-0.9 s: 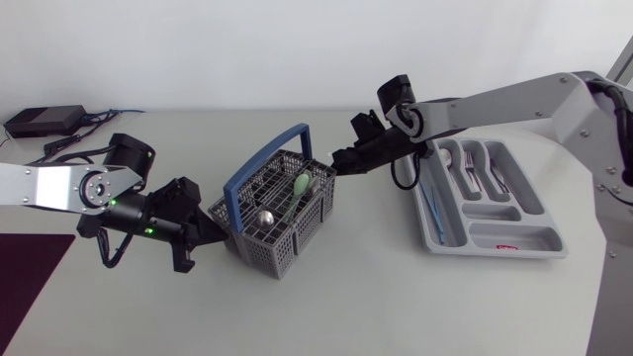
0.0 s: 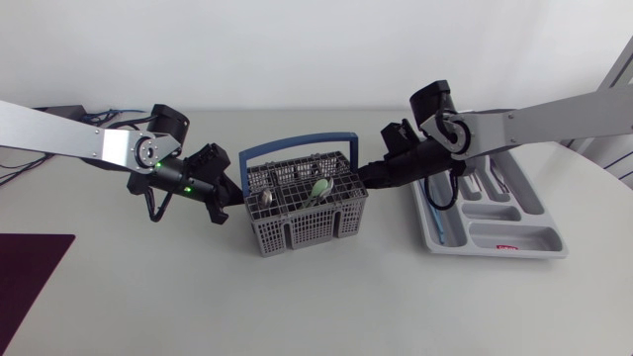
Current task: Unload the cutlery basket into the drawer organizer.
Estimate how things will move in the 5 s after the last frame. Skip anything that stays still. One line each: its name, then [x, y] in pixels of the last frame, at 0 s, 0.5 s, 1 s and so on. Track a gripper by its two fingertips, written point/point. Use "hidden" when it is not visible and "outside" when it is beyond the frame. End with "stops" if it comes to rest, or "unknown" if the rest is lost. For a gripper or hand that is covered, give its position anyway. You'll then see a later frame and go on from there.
robot's left gripper: [251, 206]/[253, 209] [260, 190]/[262, 194] [236, 184]/[238, 187] [223, 190]/[226, 196] [234, 192]/[238, 199] [223, 200]/[227, 207] [218, 205]/[222, 212] stops
robot's right gripper: [356, 188]/[357, 188] [369, 191]/[370, 191] [379, 200]/[379, 200] [388, 193]/[398, 190] [382, 201]/[404, 195] [348, 181]/[387, 184] [324, 168]/[367, 174] [302, 187]/[347, 193] [286, 194]/[329, 212] [309, 193]/[327, 204] [310, 197]/[319, 202]

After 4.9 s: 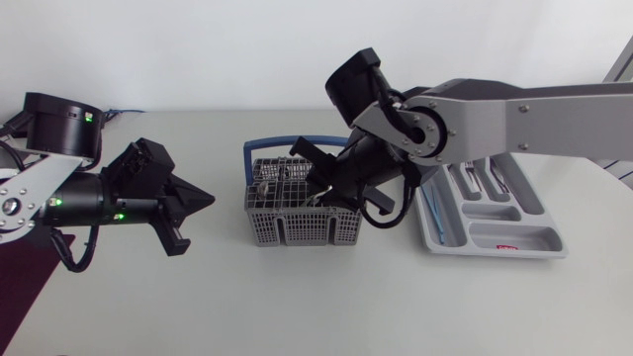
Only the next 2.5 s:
robot's right gripper: [311, 195]/[321, 201] [309, 195]/[313, 197] [314, 188]/[323, 195] [316, 188]/[319, 190] [314, 186]/[314, 186] [323, 183]/[323, 183]

